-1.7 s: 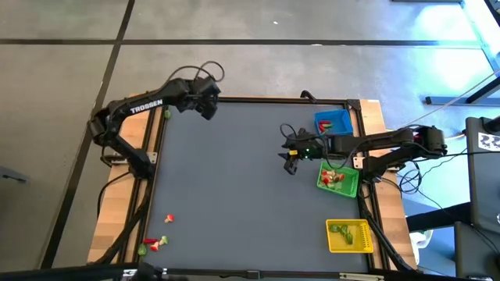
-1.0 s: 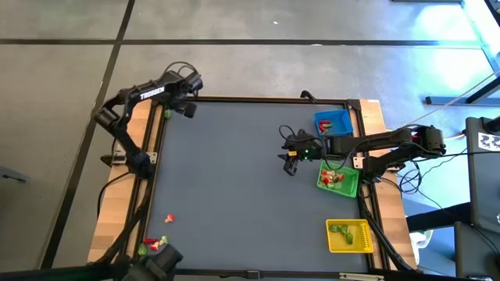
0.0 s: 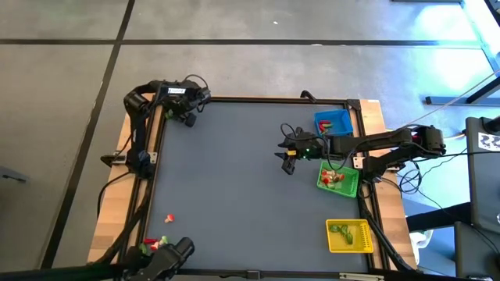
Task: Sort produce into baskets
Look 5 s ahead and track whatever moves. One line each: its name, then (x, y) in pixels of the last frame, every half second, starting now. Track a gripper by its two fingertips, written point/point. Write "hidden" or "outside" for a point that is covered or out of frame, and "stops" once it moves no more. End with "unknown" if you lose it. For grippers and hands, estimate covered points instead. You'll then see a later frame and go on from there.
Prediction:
small green toy vegetable: (169, 115) hidden hidden hidden (248, 141) (263, 152) (268, 151) (270, 153) (292, 183) (309, 208) hidden
robot's left gripper: (165, 113)/(171, 117) (167, 114)/(168, 115) (172, 112)/(172, 112) (201, 118)/(201, 118) (240, 139)/(240, 139) (260, 153)/(260, 153) (263, 153)/(264, 153) (262, 152)/(263, 161) (258, 158)/(258, 168) stops
robot's right gripper: (275, 153)/(278, 146) (275, 154)/(278, 146) (275, 159)/(278, 152) (273, 158)/(275, 151) (265, 155)/(268, 144) (265, 156)/(264, 146) (265, 155)/(265, 153) (268, 156)/(268, 156) (289, 186)/(288, 185) (322, 222)/(322, 221) (341, 229)/(342, 228)

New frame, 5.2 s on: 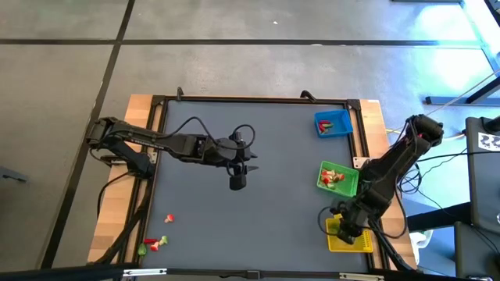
red-capped toy mushroom: (169, 219) (169, 219) (169, 219) (169, 219) hidden hidden hidden hidden (186, 214) (222, 203) (246, 188)
robot's left gripper: (257, 158)/(258, 168) (251, 165)/(251, 177) (207, 186)/(208, 197) (178, 207)/(182, 217) (167, 219)/(171, 228) (163, 219)/(165, 226) (164, 218)/(165, 221) (168, 214)/(170, 220) (176, 214)/(176, 215) (221, 203)/(221, 205) (249, 186)/(249, 188)
robot's right gripper: (344, 232)/(347, 227) (317, 224)/(320, 213) (290, 189)/(293, 176) (279, 186)/(283, 173) (274, 192)/(277, 179) (274, 192)/(277, 179) (272, 192)/(275, 180) (272, 192)/(275, 180) (272, 193)/(275, 180) (264, 197)/(265, 183) (257, 193)/(259, 179)

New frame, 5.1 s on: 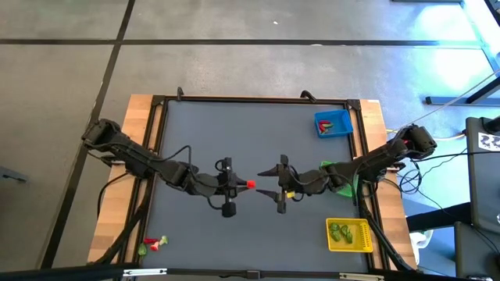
robot's left gripper: (251, 186)/(252, 187) (254, 186)/(254, 188) (254, 186)/(254, 188) (253, 182)/(254, 191) (253, 182)/(253, 191) (253, 180)/(254, 190) (248, 178)/(249, 187) (207, 207)/(208, 215) (173, 230)/(174, 239) (166, 235)/(164, 244) (168, 237)/(168, 238)
robot's right gripper: (256, 190)/(258, 176) (250, 194)/(250, 182) (250, 189)/(250, 186) (267, 185)/(267, 181) (314, 175)/(316, 172) (323, 180)/(325, 178) (315, 184)/(322, 176) (289, 179)/(293, 168) (283, 182)/(287, 171) stops

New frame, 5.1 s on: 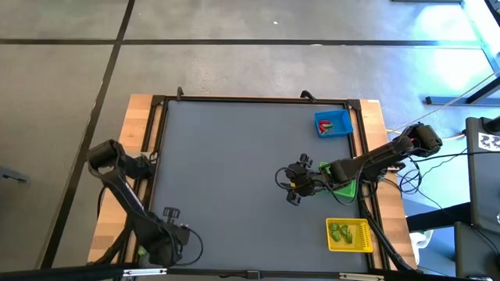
toy broccoli floret: hidden (215, 205) (241, 194) (251, 188) (252, 187) (255, 184) hidden hidden hidden hidden hidden
robot's left gripper: (170, 236)/(170, 237) (209, 203)/(210, 204) (243, 189)/(243, 190) (250, 185)/(250, 187) (250, 186)/(251, 187) (247, 180)/(248, 189) (233, 177)/(234, 187) (233, 178)/(233, 187) (232, 177)/(233, 187) (233, 175)/(234, 189) (227, 186)/(228, 199)
robot's right gripper: (280, 183)/(285, 172) (272, 186)/(275, 174) (260, 190)/(261, 176) (253, 194)/(253, 180) (250, 188)/(250, 186) (256, 183)/(256, 183) (304, 174)/(304, 173) (328, 173)/(328, 172) (326, 181)/(332, 175) (311, 183)/(317, 173) (272, 191)/(274, 178)

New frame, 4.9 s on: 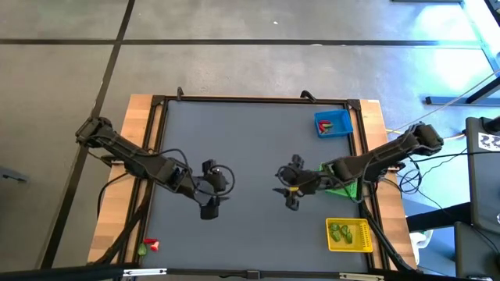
red-capped toy mushroom: (155, 247) (155, 247) hidden hidden (177, 269) (177, 269) hidden hidden hidden hidden (246, 180)
robot's left gripper: (229, 184)/(229, 197) (199, 207)/(198, 220) (159, 239)/(159, 253) (152, 245)/(150, 258) (154, 246)/(153, 254) (160, 252)/(159, 264) (171, 262)/(172, 275) (173, 263)/(175, 275) (177, 261)/(178, 268) (191, 239)/(191, 242) (235, 187)/(235, 190)
robot's right gripper: (274, 188)/(277, 176) (263, 198)/(265, 185) (264, 198)/(265, 185) (264, 198)/(265, 185) (264, 198)/(265, 185) (264, 198)/(265, 185) (264, 198)/(266, 185) (265, 198)/(266, 185) (265, 198)/(266, 185) (264, 198)/(266, 185) (253, 195)/(254, 181)

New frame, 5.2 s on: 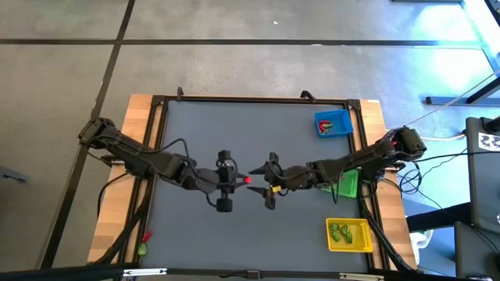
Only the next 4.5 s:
red-capped toy mushroom: (246, 180) (248, 175) (260, 173) (291, 168) hidden hidden hidden (330, 185) stops
robot's left gripper: (247, 179)/(248, 182) (251, 172)/(251, 175) (251, 171)/(251, 179) (246, 167)/(246, 179) (245, 158)/(246, 170) (245, 158)/(246, 170) (236, 170)/(237, 180) (197, 192)/(201, 201) (167, 215)/(173, 223) (154, 226)/(158, 236)
robot's right gripper: (247, 187)/(249, 174) (244, 182)/(244, 176) (247, 179)/(247, 179) (284, 170)/(285, 169) (327, 176)/(328, 176) (338, 186)/(339, 185) (323, 180)/(329, 174) (277, 179)/(278, 169) (273, 180)/(273, 169) (273, 180)/(274, 169)

